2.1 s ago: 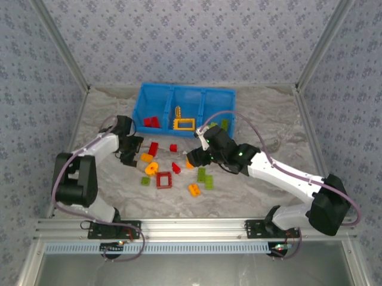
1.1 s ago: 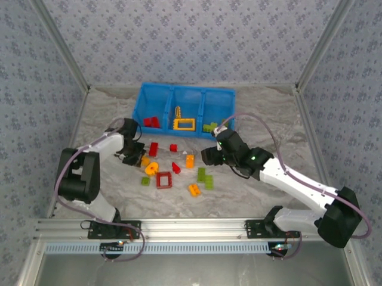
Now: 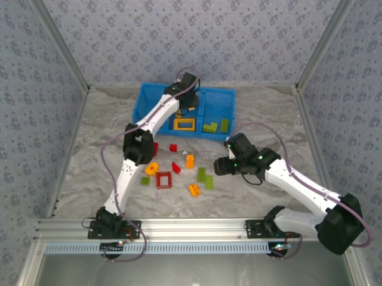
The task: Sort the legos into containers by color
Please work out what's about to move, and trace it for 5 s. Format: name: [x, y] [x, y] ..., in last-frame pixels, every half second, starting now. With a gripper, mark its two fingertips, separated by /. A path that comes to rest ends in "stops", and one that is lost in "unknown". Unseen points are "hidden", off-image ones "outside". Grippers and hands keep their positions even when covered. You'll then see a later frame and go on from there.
long green brick: [209, 182] hidden [209, 182] hidden hidden hidden [215, 113] hidden hidden hidden hidden
robot's left gripper: [188, 104]/[192, 103] [186, 110]/[192, 109] [183, 107]/[193, 104] [176, 87]/[187, 82] [136, 123]/[150, 116] [131, 166]/[146, 159] [130, 181]/[145, 174] [137, 158]/[152, 154] [146, 149]/[159, 148] [152, 149]/[155, 149] [150, 106]/[154, 105]
robot's right gripper: [217, 168]/[232, 167] [208, 188]/[222, 183] [202, 187]/[215, 184] [209, 185]/[215, 184] [217, 143]/[223, 143] [214, 113]/[221, 114] [211, 114]/[219, 115] [211, 105]/[222, 107] [205, 137]/[216, 137] [207, 143]/[219, 143] [205, 170]/[216, 166]

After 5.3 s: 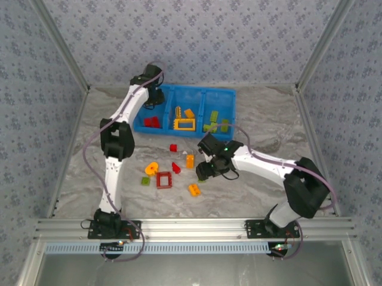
long green brick: [201, 175] [201, 175] [201, 175] [204, 158] hidden hidden [224, 113] hidden hidden hidden [225, 113]
rounded orange piece: [152, 169] [152, 169] [152, 169] [152, 169] [152, 169] [152, 169] [152, 169] [152, 169] [152, 169] [155, 164] [170, 123]
robot's left gripper: [153, 103]/[157, 102] [155, 107]/[159, 106] [154, 112]/[160, 110] [150, 107]/[160, 104] [138, 113]/[151, 108] [134, 157]/[147, 151] [139, 169]/[154, 166] [146, 164]/[160, 164] [148, 167]/[160, 167] [149, 169]/[157, 169] [170, 112]/[179, 112]
robot's right gripper: [201, 176]/[214, 171] [192, 172]/[207, 169] [195, 176]/[205, 174] [200, 162]/[207, 161] [216, 112]/[222, 113] [221, 108]/[228, 109] [218, 106]/[229, 108] [216, 101]/[231, 103] [211, 121]/[226, 122] [211, 121]/[225, 122] [217, 134]/[231, 135]

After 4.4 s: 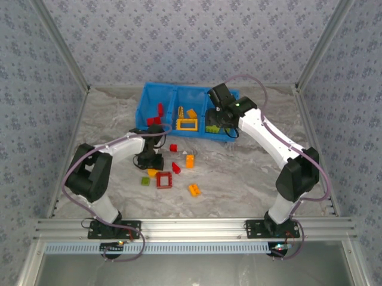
short orange brick: [192, 113] [192, 113] [193, 113] [193, 113] [195, 110] [196, 105] stops
rounded orange piece: [153, 170] [169, 123] [178, 119] [187, 114] [192, 112] stops
small square green brick: [146, 181] [146, 181] [146, 181] [146, 181] [146, 181] [146, 181] [146, 181] hidden hidden hidden [224, 145]
robot's left gripper: [150, 169]/[158, 170] [165, 121]/[174, 120] [188, 100]/[195, 100] [192, 105]/[199, 103] [188, 108]/[199, 105] [148, 105]/[162, 97] [104, 186]/[115, 173] [100, 205]/[110, 189] [99, 204]/[109, 188] [102, 198]/[113, 183] [125, 175]/[137, 165]
robot's right gripper: [211, 120]/[225, 122] [216, 134]/[231, 135] [224, 139]/[239, 140] [233, 144]/[248, 146] [226, 150]/[241, 150] [189, 152]/[202, 146] [148, 181]/[159, 168] [146, 185]/[154, 170] [145, 187]/[151, 175] [147, 177]/[152, 170] [216, 121]/[224, 119]

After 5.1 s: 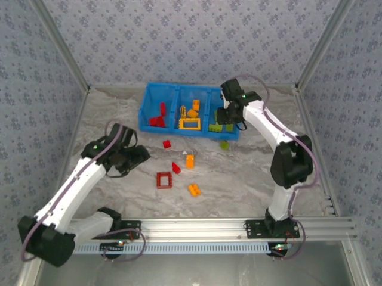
small square green brick: [224, 145] hidden hidden [241, 150] hidden hidden hidden [220, 110] stops
robot's left gripper: [131, 168]/[145, 158] [136, 157]/[150, 148] [139, 157]/[153, 149] [139, 157]/[153, 148] [139, 157]/[153, 148] [143, 145]/[157, 136] [149, 141]/[162, 133] [155, 146]/[168, 140] [161, 146]/[173, 141] [163, 148]/[169, 146] [152, 122]/[158, 121]
robot's right gripper: [221, 120]/[229, 120] [227, 147]/[247, 148] [233, 152]/[249, 159] [237, 149]/[246, 154] [237, 150]/[242, 152] [217, 115]/[222, 116] [216, 108]/[221, 109] [216, 109]/[226, 113] [220, 91]/[232, 96] [220, 115]/[232, 118] [206, 138]/[218, 137]

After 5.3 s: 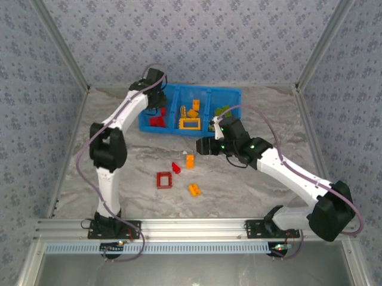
tall orange brick: [190, 161] [190, 161] [190, 161] [190, 161] [188, 154] hidden hidden [189, 111] [189, 108] stops
red window frame piece: [164, 180] [164, 180] [164, 180] [164, 180] [164, 180] [164, 180] [164, 180] [164, 180] [164, 180] [151, 140] [153, 120]
robot's left gripper: [155, 106]/[160, 104] [152, 110]/[157, 108] [150, 115]/[159, 113] [146, 106]/[159, 102] [136, 138]/[151, 133] [140, 179]/[155, 175] [149, 186]/[165, 184] [152, 184]/[170, 183] [157, 182]/[170, 182] [148, 153]/[160, 151] [151, 104]/[161, 101]
robot's right gripper: [198, 145]/[210, 144] [202, 145]/[216, 143] [198, 162]/[213, 158] [182, 161]/[196, 159] [187, 162]/[194, 162] [182, 115]/[188, 114] [183, 111]/[189, 110] [185, 107]/[193, 107] [181, 99]/[192, 99] [197, 99]/[210, 99] [202, 137]/[214, 136]

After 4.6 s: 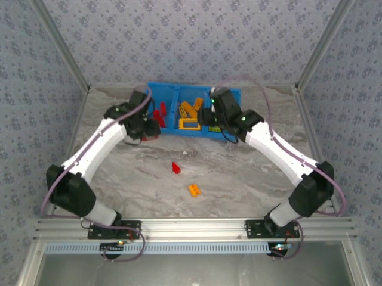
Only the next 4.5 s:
red window frame piece: [149, 132] [155, 117] [161, 101] [165, 101] [165, 104] stops
robot's left gripper: [143, 136]/[155, 133] [154, 101]/[165, 98] [156, 104]/[165, 99] [162, 103]/[170, 98] [161, 108]/[171, 101] [159, 106]/[170, 102] [140, 118]/[155, 111] [136, 164]/[151, 158] [143, 175]/[157, 167] [147, 172]/[160, 163]
robot's right gripper: [201, 115]/[213, 114] [206, 138]/[218, 137] [215, 141]/[227, 141] [213, 143]/[226, 143] [213, 143]/[226, 143] [211, 145]/[224, 144] [192, 194]/[205, 182] [192, 196]/[201, 190] [193, 161]/[199, 158] [191, 120]/[197, 118]

